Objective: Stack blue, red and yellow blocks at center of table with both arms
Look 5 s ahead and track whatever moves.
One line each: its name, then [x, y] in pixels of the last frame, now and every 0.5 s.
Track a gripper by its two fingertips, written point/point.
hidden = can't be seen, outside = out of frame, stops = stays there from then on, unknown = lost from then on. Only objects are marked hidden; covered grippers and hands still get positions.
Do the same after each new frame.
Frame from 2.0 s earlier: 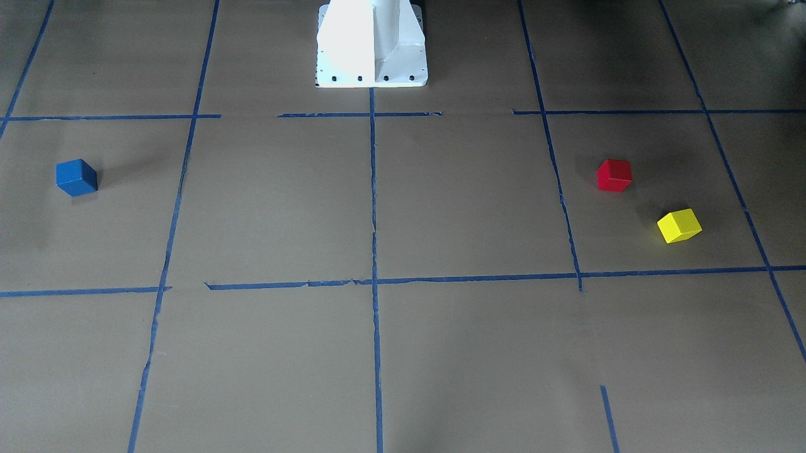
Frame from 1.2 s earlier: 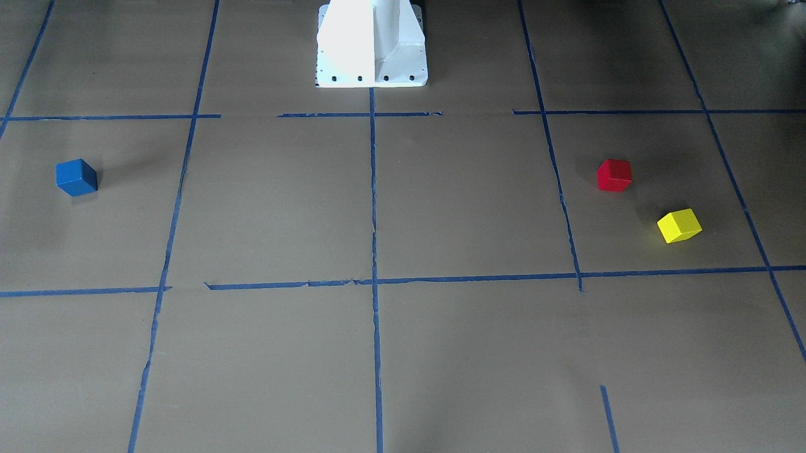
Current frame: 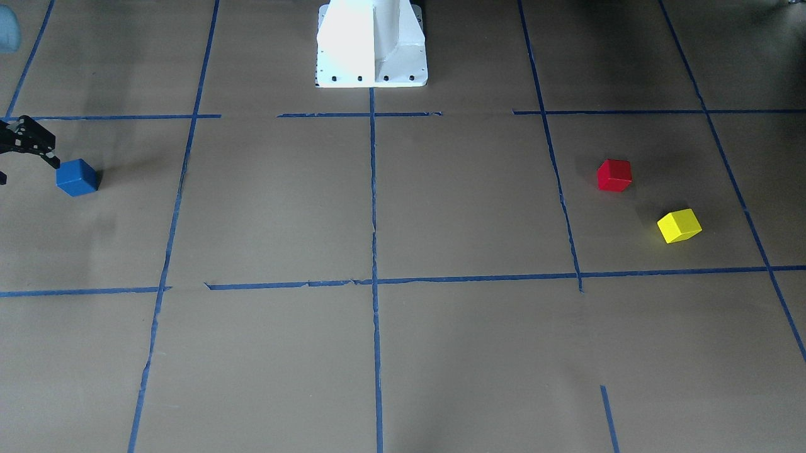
blue block: [77, 177] [76, 179] [75, 181] [89, 186] [195, 198] [341, 213] [356, 213] [371, 214] [380, 214] stops
robot's left gripper: outside outside outside outside outside outside outside outside outside outside [800, 192]/[750, 178]
robot's right gripper: [68, 170]/[20, 183] [86, 172]/[40, 184] [89, 177]/[48, 188] [105, 188]/[79, 195] [227, 207]/[201, 211] [353, 218]/[326, 217] [394, 218]/[368, 216] [396, 219]/[362, 216] [403, 226]/[356, 224] [336, 256]/[284, 258] [163, 274]/[104, 286]

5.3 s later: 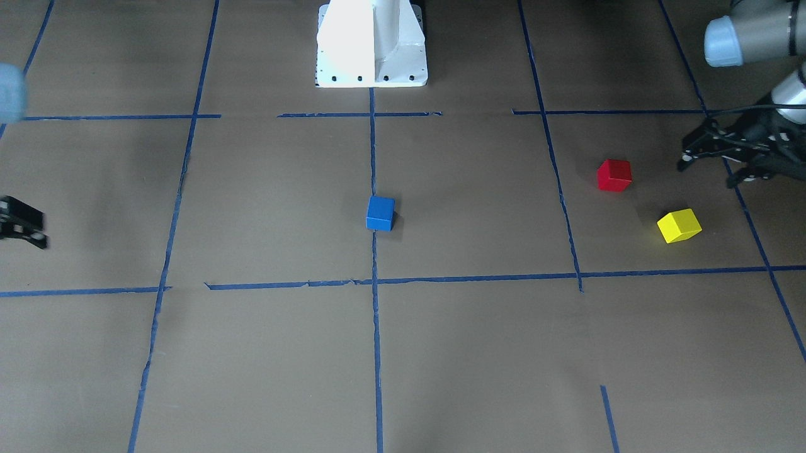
red block: [615, 175] [615, 175] [615, 175] [615, 175] [615, 175] [615, 175] [596, 177] [542, 180] [481, 182] [409, 186] [396, 190]
robot's left gripper: [721, 184]/[676, 169] [663, 174]/[619, 163] [648, 172]/[605, 165] [644, 179]/[602, 172] [638, 185]/[597, 178] [628, 186]/[600, 181] [616, 185]/[592, 180] [565, 194]/[540, 189] [478, 186]/[451, 182] [407, 196]/[380, 194] [387, 200]/[361, 197]
robot's right gripper: [27, 242]/outside outside outside outside outside outside outside outside outside stops

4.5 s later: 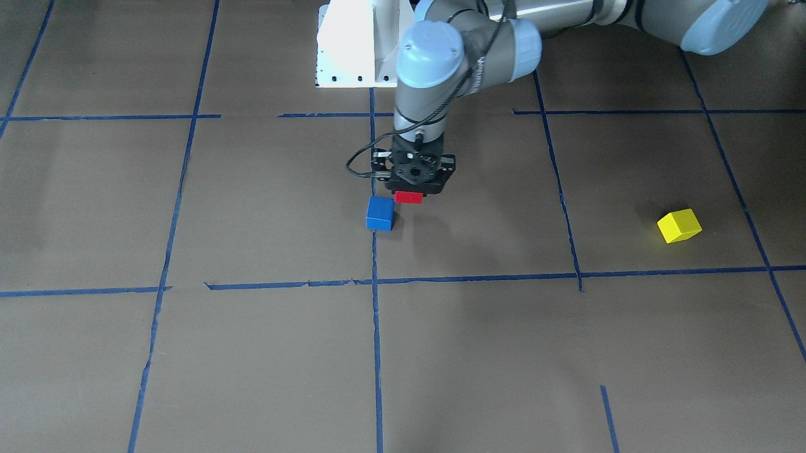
red block: [409, 186] [396, 190] [383, 194] [380, 198] stops
robot's left gripper: [407, 196]/[380, 194] [387, 200]/[361, 197] [388, 203]/[361, 201] [390, 206]/[363, 204] [393, 209]/[366, 207] [393, 211]/[366, 208] [400, 211]/[355, 206] [472, 220]/[424, 210] [639, 237]/[589, 222] [733, 209]/[688, 207] [726, 203]/[686, 208]

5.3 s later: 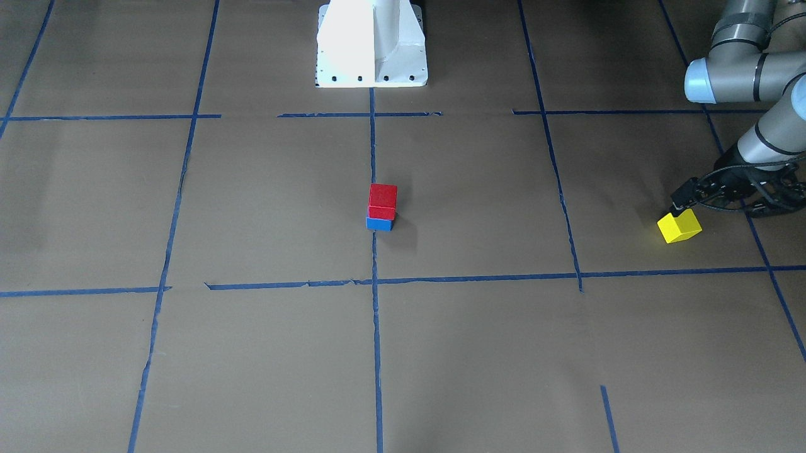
yellow block: [679, 225] [679, 225] [671, 227] [648, 233] [604, 231] [519, 214] [433, 197] [377, 187] stops
robot's left gripper: [711, 209]/[672, 215] [701, 215]/[663, 221] [688, 227]/[657, 231] [672, 232]/[649, 235] [594, 241]/[567, 240] [473, 213]/[444, 209] [400, 190]/[371, 189] [390, 195]/[362, 194] [394, 197]/[366, 196] [396, 198]/[356, 196] [407, 200]/[358, 198]

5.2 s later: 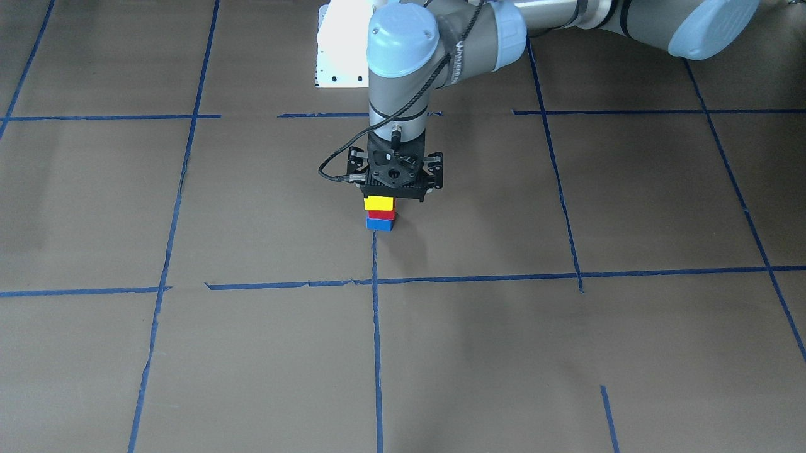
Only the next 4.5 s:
robot's left gripper: [418, 200]/[368, 197] [548, 207]/[495, 195] [759, 203]/[703, 190] outside/[803, 154] outside stops

